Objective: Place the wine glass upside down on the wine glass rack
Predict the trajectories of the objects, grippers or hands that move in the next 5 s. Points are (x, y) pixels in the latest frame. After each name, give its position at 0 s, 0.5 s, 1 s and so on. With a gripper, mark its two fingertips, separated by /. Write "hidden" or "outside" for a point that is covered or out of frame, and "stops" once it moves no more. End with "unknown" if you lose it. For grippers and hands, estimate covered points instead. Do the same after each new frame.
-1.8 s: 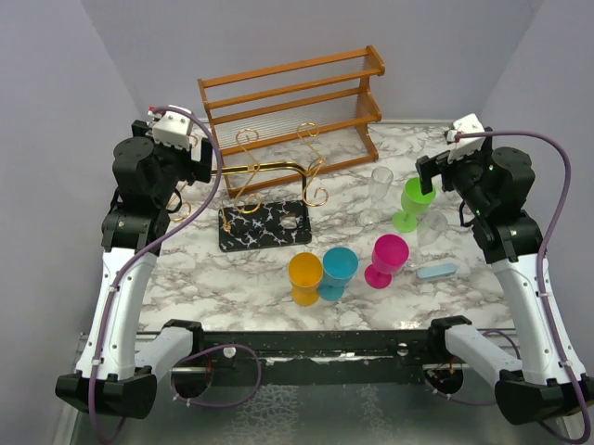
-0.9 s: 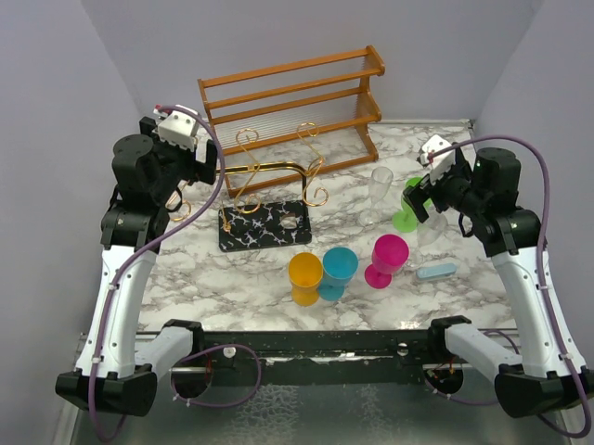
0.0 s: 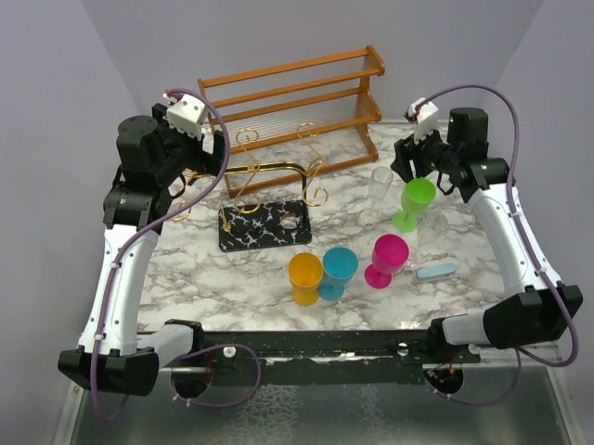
clear wine glass: (377, 193) (377, 193) (377, 193) (377, 192) (380, 148) (367, 107) (347, 91) (332, 102) (330, 104) (329, 105) (326, 110)
robot's left gripper: (191, 128)/(228, 145) (191, 128)/(228, 145) (191, 128)/(228, 145) (191, 128)/(228, 146) (193, 129)/(230, 147) (209, 113)/(244, 129) (239, 102)/(264, 111) (259, 103)/(272, 108) (268, 109)/(276, 112) stops
robot's right gripper: (392, 166)/(410, 153) (388, 169)/(402, 160) (385, 172)/(393, 166) (385, 172)/(387, 171) (392, 134)/(393, 133) (412, 69)/(414, 68) (378, 73)/(380, 71) (369, 78)/(370, 76) (366, 82)/(367, 81) (365, 83)/(366, 81) (362, 90)/(368, 81)

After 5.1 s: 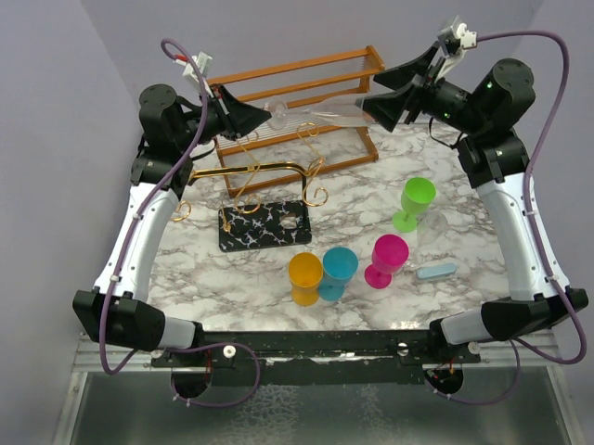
clear wine glass: (325, 111) (266, 106) (223, 100) (201, 120) (210, 147) (207, 164) (202, 168) (198, 167) (195, 162) (193, 156) (193, 152)
robot's left gripper: (268, 112)/(268, 112) (207, 101)/(208, 101) (164, 85)/(165, 85) (155, 96)/(156, 96) (192, 117)/(192, 118) (206, 131)/(206, 131) (199, 145)/(200, 146) (191, 145)/(192, 145) (188, 139)/(188, 140) (183, 129)/(184, 130) (187, 125)/(187, 125)
robot's right gripper: (356, 100)/(373, 76) (371, 108)/(401, 72) (359, 153)/(382, 120) (358, 177)/(377, 143) (357, 182)/(375, 148) stops

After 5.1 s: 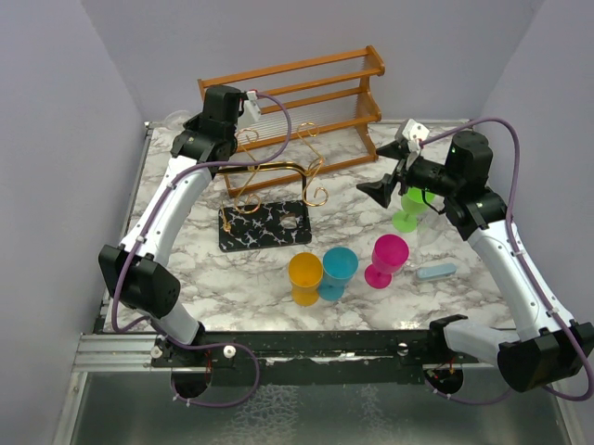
robot's left gripper: (189, 125)/(189, 125) (196, 130)/(196, 131) (198, 139)/(199, 140) (199, 143)/(201, 146) (196, 141)/(207, 156) (193, 132)/(217, 158) (176, 110)/(215, 135) (183, 123)/(221, 149) stops
robot's right gripper: (357, 185)/(375, 151) (356, 185)/(374, 152) (356, 185)/(374, 152) (356, 185)/(374, 152) (355, 185)/(373, 152) (355, 185)/(373, 153) (365, 174)/(387, 142) (402, 190)/(433, 162) (440, 206)/(464, 192) (440, 215)/(449, 209) (440, 219)/(442, 218)

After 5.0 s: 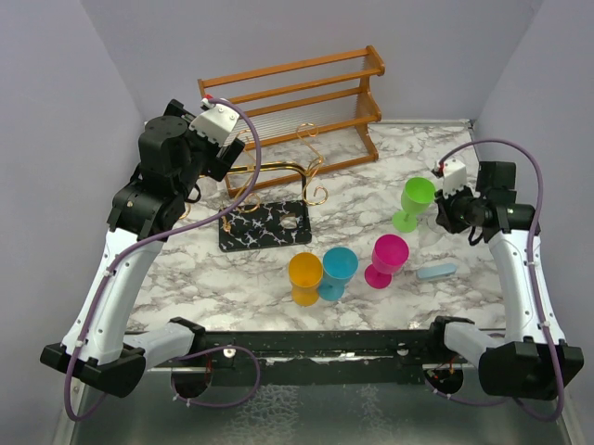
clear wine glass: (426, 235) (454, 215) (469, 147) (394, 108) (374, 119) (366, 125) (364, 127) (361, 130) (330, 128) (285, 111) (251, 102)
robot's left gripper: (183, 124)/(223, 148) (186, 124)/(224, 148) (200, 124)/(238, 147) (240, 128)/(272, 148) (275, 122)/(298, 133) (295, 127)/(306, 132) (304, 134)/(309, 136) (307, 136)/(308, 136) (265, 123)/(267, 123) (219, 97)/(221, 97) (191, 88)/(193, 89)
robot's right gripper: (440, 219)/(442, 218) (465, 200)/(467, 199) (482, 137)/(485, 136) (430, 97)/(432, 96) (403, 106)/(404, 104) (401, 108)/(402, 106) (399, 111)/(401, 109) (397, 115)/(400, 111) (394, 126)/(415, 98) (393, 145)/(417, 111) (381, 183)/(395, 153)

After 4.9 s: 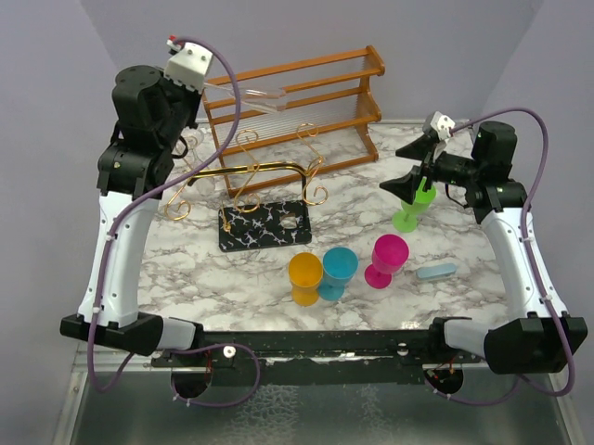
clear wine glass: (249, 97) (261, 119) (268, 139) (267, 154) (265, 163) (263, 166) (260, 166) (258, 164) (258, 161) (257, 157) (257, 154)
robot's left gripper: (189, 87)/(191, 88) (226, 95)/(227, 96) (246, 103)/(246, 104) (258, 123)/(258, 125) (257, 138)/(257, 139) (251, 143)/(252, 144) (246, 141)/(247, 143) (241, 138)/(242, 139) (242, 135)/(242, 137) (241, 131)/(241, 132) (241, 127)/(242, 128)

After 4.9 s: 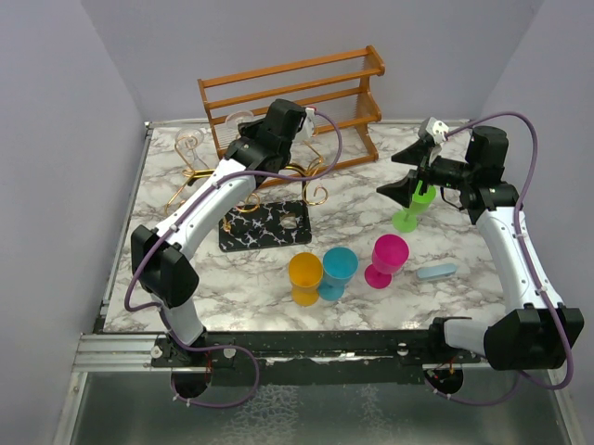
clear wine glass: (257, 154) (258, 154) (258, 157) (257, 162) (255, 165) (254, 167) hidden hidden hidden hidden hidden
robot's left gripper: (241, 127)/(242, 128) (244, 125)/(245, 127) (249, 130)/(250, 132) (252, 137)/(253, 139) (254, 138)/(256, 142) (255, 137)/(260, 148) (254, 132)/(265, 151) (256, 126)/(277, 160) (244, 130)/(269, 164) (237, 131)/(264, 165) (237, 130)/(263, 164)
robot's right gripper: (378, 188)/(391, 158) (378, 188)/(391, 158) (377, 188)/(391, 158) (377, 188)/(391, 158) (377, 188)/(391, 159) (377, 188)/(391, 159) (377, 189)/(390, 160) (377, 188)/(392, 160) (401, 160)/(429, 137) (416, 180)/(441, 165) (422, 190)/(437, 182)

